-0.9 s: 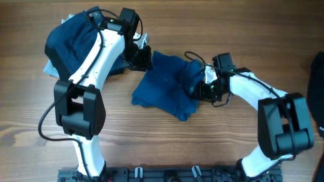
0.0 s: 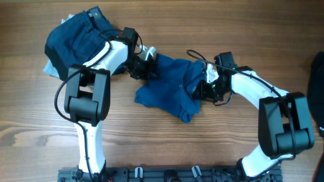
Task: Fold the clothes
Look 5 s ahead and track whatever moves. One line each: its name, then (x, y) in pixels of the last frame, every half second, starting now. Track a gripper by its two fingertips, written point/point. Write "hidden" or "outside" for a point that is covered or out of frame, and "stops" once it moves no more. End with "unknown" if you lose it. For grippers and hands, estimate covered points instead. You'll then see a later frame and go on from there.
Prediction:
blue shirt: (171, 85) (122, 47) (82, 38) stops
robot's left gripper: (159, 79)/(159, 79) (77, 17)/(78, 16) (49, 58)/(62, 43) (80, 61)/(110, 59) (91, 68)/(126, 72) (91, 67)/(126, 72) (91, 67)/(126, 72) (91, 67)/(126, 72) (91, 67)/(126, 72) (92, 58)/(127, 62) (77, 56)/(108, 55)
robot's right gripper: (193, 97)/(199, 99) (210, 69)/(218, 70) (210, 69)/(218, 70) (213, 48)/(237, 42) (216, 65)/(240, 63) (222, 49)/(250, 39) (223, 107)/(253, 93) (212, 103)/(237, 93) stops

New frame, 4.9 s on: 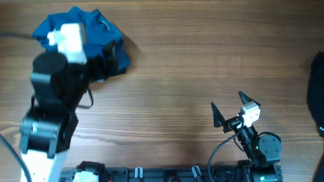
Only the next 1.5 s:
robot's left gripper: (81, 43)/(113, 43) (73, 88)/(102, 86) (83, 97)/(109, 96) (83, 97)/(109, 96)

